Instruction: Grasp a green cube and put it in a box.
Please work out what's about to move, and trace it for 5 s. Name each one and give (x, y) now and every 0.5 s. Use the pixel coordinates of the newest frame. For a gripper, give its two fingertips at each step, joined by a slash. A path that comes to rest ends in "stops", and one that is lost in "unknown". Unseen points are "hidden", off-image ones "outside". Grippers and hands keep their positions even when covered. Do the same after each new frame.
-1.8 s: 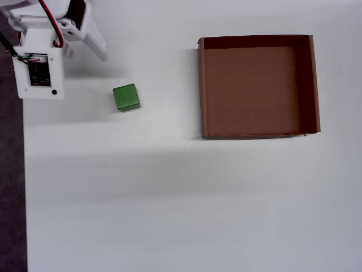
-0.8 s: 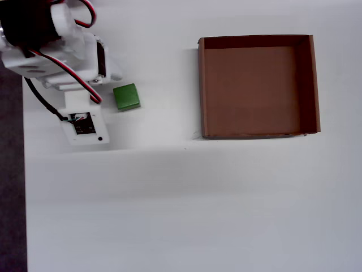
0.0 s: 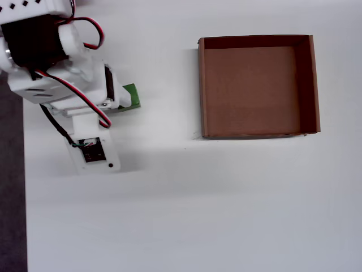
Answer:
green cube: (127, 97) (127, 97) (127, 97) (127, 97) (128, 97) (129, 96) (136, 89) (158, 71) (186, 59) (214, 59) (230, 59)
gripper: (92, 106)/(105, 109) (102, 112)/(115, 113) (112, 106)/(125, 107) (111, 99)/(123, 100) (112, 99)/(120, 100) (112, 99)/(118, 99) (114, 92)/(121, 92) (135, 81)/(142, 80) (166, 56)/(174, 55) (193, 72)/(200, 70) (214, 71)/(221, 69)

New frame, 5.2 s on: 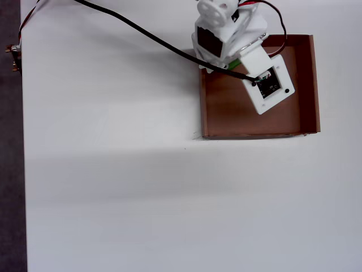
gripper: (216, 65)/(223, 63) (212, 65)/(219, 63) (212, 65)/(223, 61) (188, 70)/(200, 68) (92, 59)/(105, 63) (48, 36)/(56, 43) (48, 35)/(54, 43) (53, 36)/(60, 44) stops

